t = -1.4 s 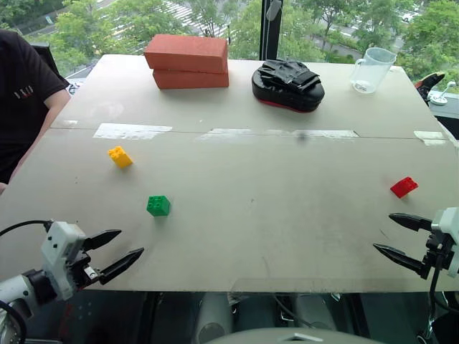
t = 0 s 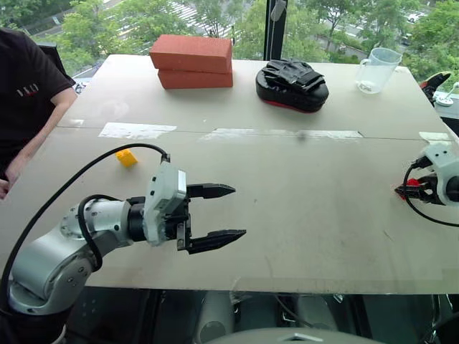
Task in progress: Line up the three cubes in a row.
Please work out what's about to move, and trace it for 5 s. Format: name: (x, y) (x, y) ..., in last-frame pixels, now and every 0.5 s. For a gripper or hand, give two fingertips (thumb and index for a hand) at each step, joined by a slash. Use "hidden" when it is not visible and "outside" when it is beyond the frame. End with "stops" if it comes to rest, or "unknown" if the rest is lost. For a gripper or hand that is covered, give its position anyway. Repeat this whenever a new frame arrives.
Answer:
red toy cube: (408, 188) (355, 168) (306, 172) (303, 175) (303, 175) (304, 175) (306, 175) stops
green toy cube: hidden hidden hidden hidden hidden (161, 204) (167, 195) (181, 175) (213, 175) (245, 176) (265, 176)
left gripper: (235, 190)/(246, 231) (225, 195)/(239, 233) (219, 194)/(233, 233) (215, 197)/(232, 235) (183, 197)/(207, 220) (151, 198)/(182, 204) (152, 189)/(181, 190) (179, 169)/(196, 176) (212, 170)/(224, 179) (245, 170)/(252, 183) (253, 169)/(260, 183)
right gripper: (399, 186)/(394, 190) (349, 162)/(344, 174) (303, 168)/(301, 181) (301, 170)/(299, 184) (298, 166)/(297, 194) (295, 162)/(295, 204) (298, 161)/(297, 207) (311, 163)/(302, 204) (325, 170)/(313, 209) (339, 177)/(323, 213) (346, 180)/(328, 215)
human hand on the left: (9, 184)/(6, 195) outside outside outside outside outside outside outside outside outside (50, 99)/(69, 103)
human hand on the right: (7, 179)/(10, 188) outside outside outside outside outside outside (10, 172)/(16, 179) (29, 144)/(31, 154) (48, 115)/(47, 128) (59, 99)/(54, 113)

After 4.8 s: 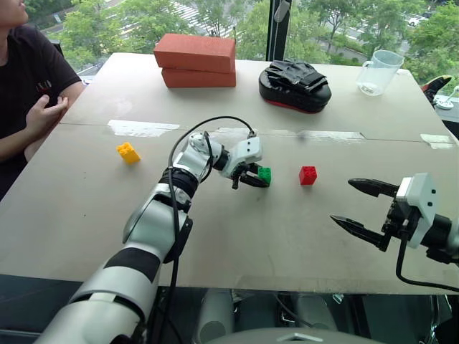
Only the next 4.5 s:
yellow toy cube: (128, 153) (128, 153) (128, 153) (128, 153) (129, 152) (182, 158) (219, 169) (221, 176) (220, 178) (217, 179)
left gripper: (265, 171)/(269, 186) (215, 163)/(228, 173) (151, 154)/(176, 157) (115, 149)/(141, 147) (122, 148)/(139, 145) (188, 154)/(195, 161) (231, 166)/(232, 178) (232, 174)/(232, 187) (228, 168)/(229, 185) (212, 159)/(217, 183)
right gripper: (348, 181)/(330, 216) (335, 176)/(319, 212) (316, 168)/(304, 206) (305, 163)/(294, 203) (306, 164)/(295, 204) (317, 167)/(304, 206) (331, 172)/(314, 210) (339, 176)/(320, 213) (341, 179)/(322, 216) (344, 185)/(326, 220)
human hand on the left: (47, 97)/(67, 100) (54, 101)/(71, 103) (61, 103)/(74, 104) (65, 106)/(74, 106) (61, 107)/(71, 107) (62, 106)/(71, 106) (61, 107)/(70, 107) (59, 107)/(68, 108) (57, 108)/(66, 109) (54, 110)/(64, 111)

